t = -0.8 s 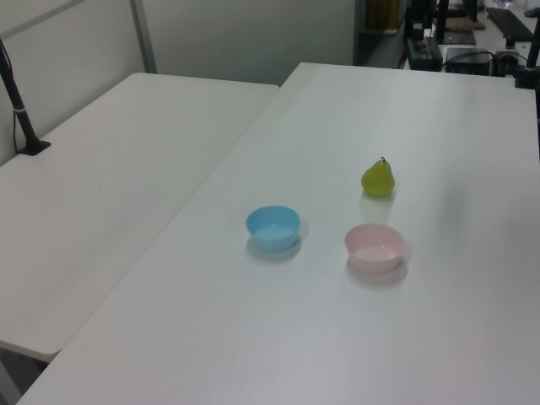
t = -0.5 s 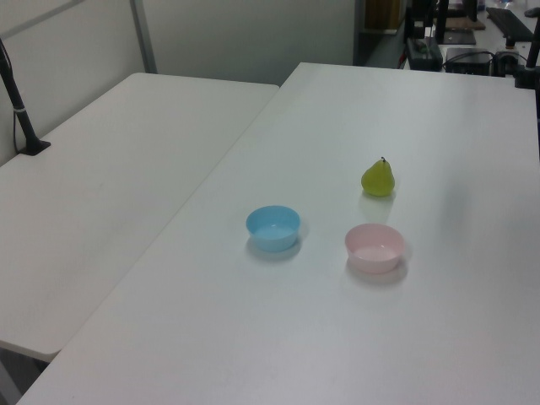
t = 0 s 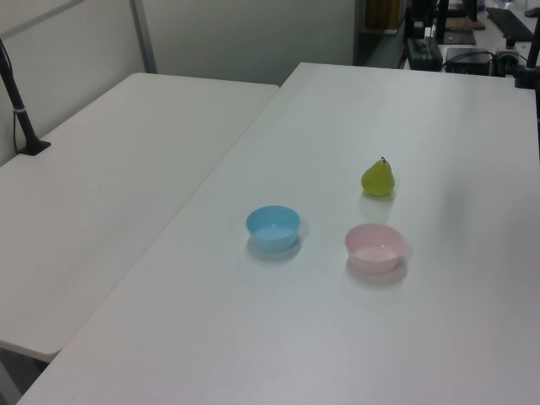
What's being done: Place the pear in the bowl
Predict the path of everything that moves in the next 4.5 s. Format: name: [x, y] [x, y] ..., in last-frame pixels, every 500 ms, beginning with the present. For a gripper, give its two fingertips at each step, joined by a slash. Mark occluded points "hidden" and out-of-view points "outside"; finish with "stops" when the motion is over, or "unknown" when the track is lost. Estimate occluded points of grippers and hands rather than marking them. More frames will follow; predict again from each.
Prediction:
green pear: [378, 180] [378, 180] [378, 180] [379, 180] [380, 184] [381, 173] [377, 170] [373, 195] [377, 233] [378, 245]
gripper: [427, 27]/[419, 38] [413, 54]/[406, 62] [389, 113]/[384, 124] [384, 162]/[380, 179] [389, 177]/[386, 195] [390, 180]/[388, 193] [387, 164]/[387, 177] [378, 190]/[381, 207] [386, 233]/[391, 252] [376, 215]/[381, 242]

